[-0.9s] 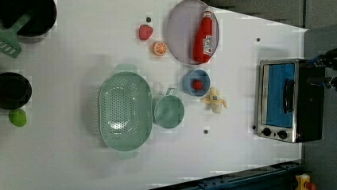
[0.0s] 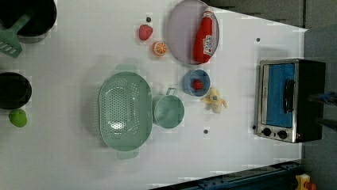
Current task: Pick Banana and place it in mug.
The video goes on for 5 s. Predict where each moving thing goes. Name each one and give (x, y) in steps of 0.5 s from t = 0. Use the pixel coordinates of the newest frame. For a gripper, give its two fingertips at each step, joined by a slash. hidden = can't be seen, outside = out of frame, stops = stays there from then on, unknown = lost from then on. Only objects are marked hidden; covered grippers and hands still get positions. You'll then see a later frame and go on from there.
yellow peeled toy banana: (214, 101) (214, 101) (214, 101) (214, 100) (215, 99) (222, 98) (256, 97) (291, 97) (232, 115) (186, 114) (170, 114)
black robot gripper: (308, 98)/(318, 121) (248, 98)/(260, 113) (214, 98)/(229, 109) (208, 99)/(223, 108) (207, 100)/(219, 107) (213, 101)/(223, 106) (246, 102)/(257, 106) (279, 102)/(291, 107) (217, 122)/(230, 129) (173, 119)/(185, 128) (165, 110)/(178, 127)

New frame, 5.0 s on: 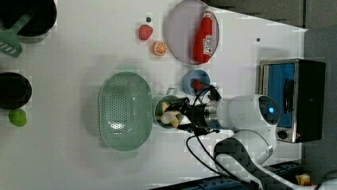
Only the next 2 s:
black robot gripper: (165, 110)/(177, 127) (177, 93)/(189, 115) (256, 81)/(265, 107) (300, 74)/(308, 103) outside

